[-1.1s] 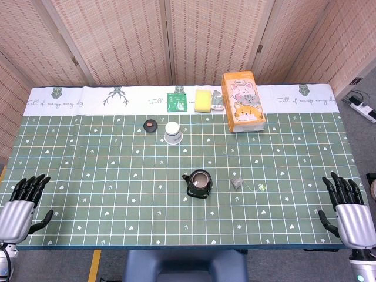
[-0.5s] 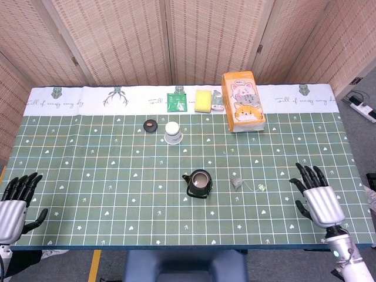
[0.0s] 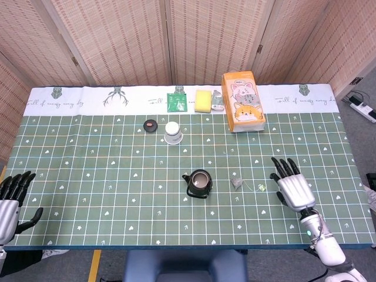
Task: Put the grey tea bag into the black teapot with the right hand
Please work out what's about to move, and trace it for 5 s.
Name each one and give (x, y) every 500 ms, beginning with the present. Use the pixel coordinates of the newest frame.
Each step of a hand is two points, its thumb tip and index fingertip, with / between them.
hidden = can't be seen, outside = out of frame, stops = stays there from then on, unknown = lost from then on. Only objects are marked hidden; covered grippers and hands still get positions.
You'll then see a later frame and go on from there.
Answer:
grey tea bag: (236, 183) (236, 183) (236, 183) (236, 183) (236, 183) (236, 183) (236, 183) (236, 183) (236, 183) (240, 185) (257, 191)
right robot hand: (278, 193)/(271, 176) (270, 193)/(264, 179) (264, 190)/(258, 178) (262, 189)/(258, 179) (262, 188)/(257, 179) (261, 187)/(258, 181) (262, 187)/(259, 183) (262, 187)/(260, 184) (262, 186)/(260, 182) (261, 180)/(258, 175) (254, 167)/(249, 162)

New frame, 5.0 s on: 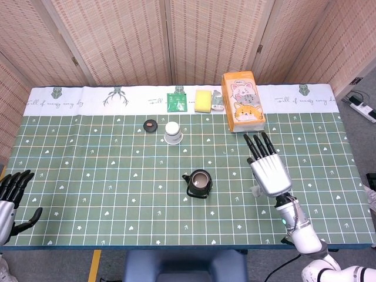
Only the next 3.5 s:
grey tea bag: (257, 191) (209, 167) (194, 163) (195, 170) (197, 174) (199, 180) stops
left robot hand: (41, 208)/(34, 173) (36, 207)/(27, 172) (32, 206)/(21, 171) (31, 207)/(21, 171) (32, 206)/(22, 171) (33, 206)/(23, 171) (35, 206)/(26, 171) (36, 206)/(28, 171)
right robot hand: (254, 167)/(249, 162) (232, 156)/(227, 150) (207, 155)/(202, 149) (194, 156)/(190, 150) (196, 162)/(192, 157) (203, 176)/(198, 171) (213, 181)/(209, 176) (221, 183)/(211, 168)

